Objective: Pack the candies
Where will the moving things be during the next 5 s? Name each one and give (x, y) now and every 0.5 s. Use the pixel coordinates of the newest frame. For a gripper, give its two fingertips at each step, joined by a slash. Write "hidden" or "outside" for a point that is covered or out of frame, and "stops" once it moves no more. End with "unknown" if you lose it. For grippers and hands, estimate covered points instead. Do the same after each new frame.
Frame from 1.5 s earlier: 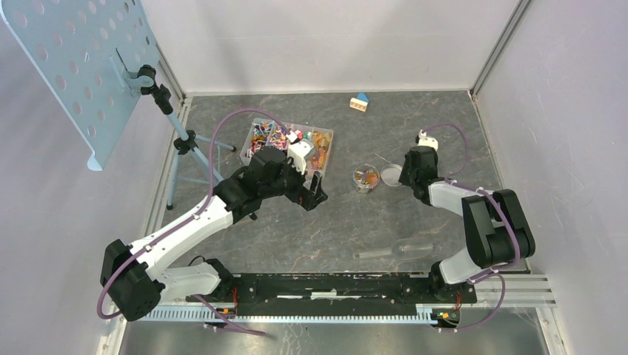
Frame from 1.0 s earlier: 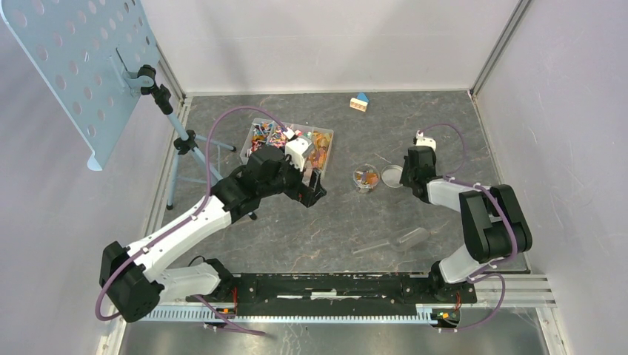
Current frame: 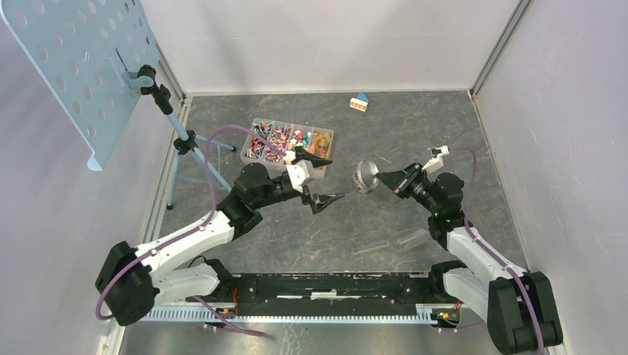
robot's left gripper: (334, 163)/(344, 194) (357, 165)/(364, 198) (358, 163)/(365, 196) (360, 165)/(365, 197) (361, 151)/(369, 181) (360, 140)/(375, 161) (357, 159)/(375, 175) (357, 165)/(375, 180) (358, 163)/(378, 178) (362, 154)/(383, 168) (332, 147)/(352, 154)
robot's right gripper: (377, 174)/(377, 174) (365, 177)/(365, 177) (363, 178)/(363, 178) (362, 178)/(362, 178) (367, 175)/(375, 179) (392, 170)/(413, 173) (408, 168)/(434, 170) (407, 169)/(433, 170) (404, 169)/(430, 169) (398, 172)/(422, 172) (381, 176)/(404, 176)

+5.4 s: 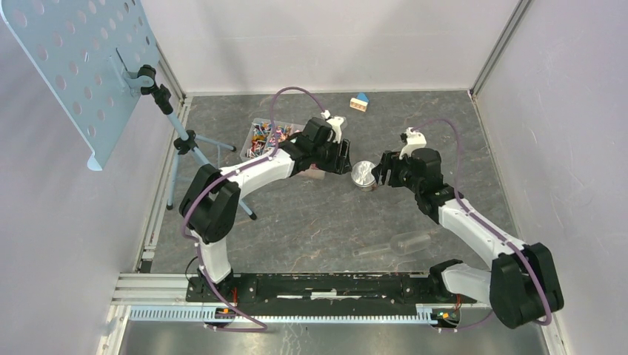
robot's left gripper: (338, 166)/(352, 170) (345, 172)/(356, 174) (358, 168)/(363, 169) (353, 169)/(364, 171) (354, 162)/(367, 165) (355, 165)/(364, 167) (350, 171)/(364, 174) (356, 172)/(359, 173) (352, 183)/(365, 186) (357, 186)/(362, 187) (345, 177)/(360, 177)
robot's right gripper: (373, 170)/(392, 168) (374, 171)/(391, 169) (377, 167)/(389, 166) (379, 168)/(388, 168) (380, 163)/(387, 163) (377, 165)/(383, 165) (374, 168)/(383, 168) (375, 176)/(381, 176) (375, 176)/(381, 176) (377, 179)/(383, 179) (380, 168)/(387, 167)

